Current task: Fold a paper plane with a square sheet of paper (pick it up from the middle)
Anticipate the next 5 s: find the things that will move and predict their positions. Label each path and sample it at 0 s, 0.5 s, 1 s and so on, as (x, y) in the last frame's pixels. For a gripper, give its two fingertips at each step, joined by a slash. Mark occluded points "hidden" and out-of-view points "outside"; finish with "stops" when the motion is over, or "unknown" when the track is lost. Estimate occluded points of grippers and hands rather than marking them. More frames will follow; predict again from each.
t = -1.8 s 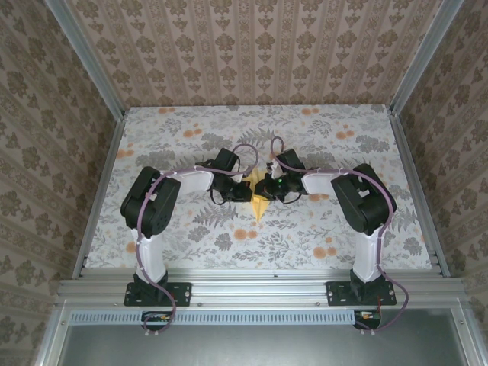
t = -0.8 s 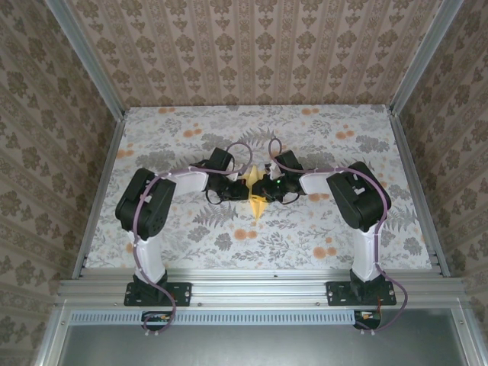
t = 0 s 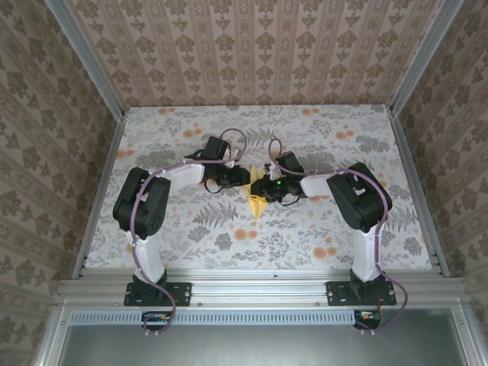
robot's left gripper: (244, 183)/(249, 182) (244, 187)/(249, 185) (239, 192)/(246, 191) (241, 190)/(247, 189) (244, 192)/(249, 192) (241, 193)/(246, 192) (245, 192)/(246, 192) (247, 190)/(247, 190) stops
robot's right gripper: (249, 194)/(253, 197) (249, 196)/(252, 198) (250, 198)/(252, 199) (250, 198)/(252, 199) (250, 198)/(252, 199) (250, 198)/(252, 199) (250, 198)/(252, 199) (250, 197)/(253, 199) (249, 197)/(253, 199) (251, 197)/(254, 199) (249, 205)/(252, 206)

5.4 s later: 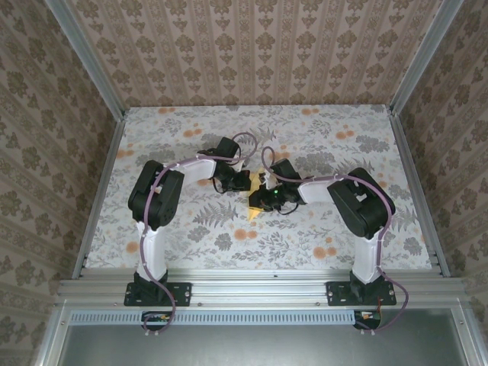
robot's left gripper: (248, 190)/(248, 190) (248, 190)/(248, 190) (247, 189)/(252, 189) (234, 187)/(240, 187) (242, 221)/(248, 221) (244, 217)/(249, 218) stops
robot's right gripper: (247, 206)/(250, 207) (246, 206)/(249, 208) (245, 207)/(249, 208) (247, 208)/(249, 209) (248, 209)/(249, 210) (248, 210)/(249, 210) (248, 210)/(249, 210) (248, 209)/(248, 209) (252, 201)/(253, 202) (253, 195)/(253, 196) (260, 190)/(261, 191)

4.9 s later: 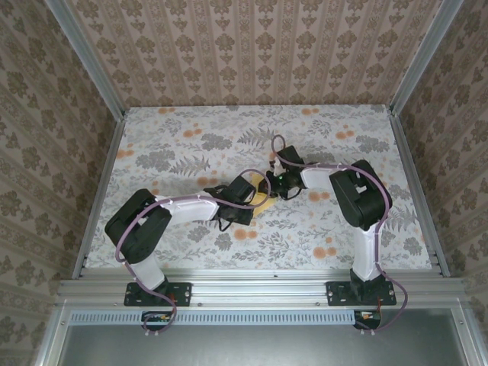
robot's left gripper: (244, 216)/(246, 217) (245, 217)/(246, 217) (246, 217)/(247, 217) (246, 217)/(247, 217) (245, 217)/(247, 217) (245, 217)/(247, 218) (246, 217)/(247, 217) (245, 217)/(247, 217) (245, 218)/(246, 218) (243, 223)/(244, 224) (238, 226)/(240, 227)
robot's right gripper: (259, 192)/(259, 192) (267, 183)/(267, 183) (269, 176)/(270, 176) (256, 188)/(256, 189) (262, 181)/(263, 181) (269, 173)/(270, 173) (264, 181)/(264, 182) (255, 197)/(255, 197) stops

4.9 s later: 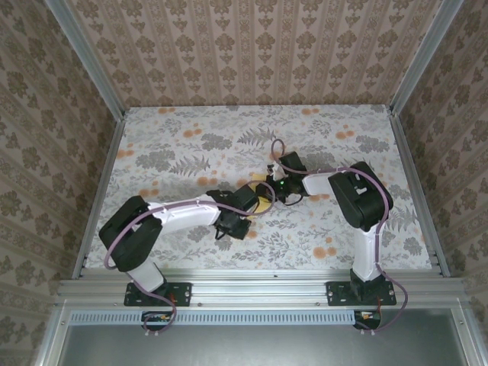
robot's left gripper: (237, 231)/(239, 232) (248, 203)/(253, 205) (248, 206)/(251, 207) (248, 209)/(250, 210) (247, 209)/(248, 209) (247, 209)/(248, 209) (247, 209)/(248, 209) (247, 209)/(248, 209) (245, 208)/(248, 208) (244, 207)/(247, 208) (241, 202)/(248, 203)
robot's right gripper: (254, 195)/(256, 196) (261, 182)/(266, 185) (263, 185)/(269, 189) (262, 192)/(268, 195) (258, 194)/(265, 197) (259, 189)/(266, 192) (256, 185)/(263, 190) (254, 189)/(259, 193) (252, 192)/(257, 195) (251, 188)/(256, 191) (251, 190)/(253, 191)

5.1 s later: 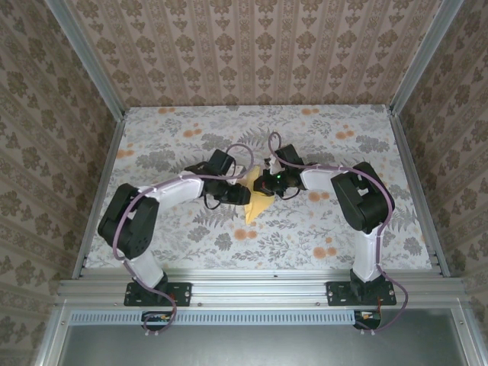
yellow folded paper: (257, 194) (251, 176) (247, 164) (246, 163) (241, 163) (226, 162) (237, 173) (254, 188) (262, 194) stops
robot's left gripper: (239, 199)/(247, 200) (227, 196)/(241, 193) (233, 191)/(242, 185) (238, 186)/(240, 185) (236, 184)/(236, 184) (210, 179)/(211, 179) (232, 194)/(232, 194) (248, 209)/(251, 214) (258, 212)/(267, 225) (234, 194)/(248, 199) (223, 196)/(236, 196)
robot's right gripper: (252, 191)/(252, 191) (247, 172)/(248, 173) (244, 158)/(244, 159) (245, 159)/(245, 159) (247, 159)/(250, 164) (275, 162)/(281, 168) (289, 166)/(297, 173) (287, 171)/(295, 178) (289, 184)/(295, 190) (266, 198)/(270, 201) (259, 206)/(262, 207)

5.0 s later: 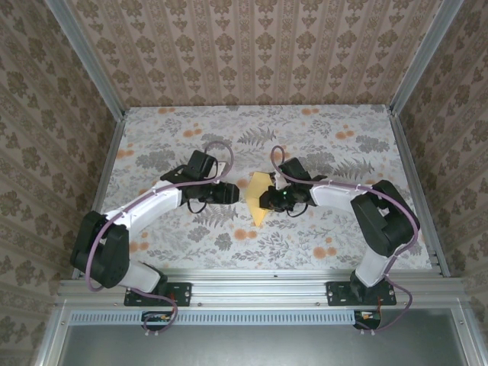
robot's left gripper: (223, 196)/(236, 196) (227, 197)/(239, 197) (236, 200)/(248, 198) (245, 201)/(255, 198) (247, 200)/(253, 198) (250, 197)/(252, 196) (251, 198)/(253, 198) (255, 198)/(257, 198) (260, 199)/(262, 199) (253, 197)/(256, 196) (254, 197)/(254, 197)

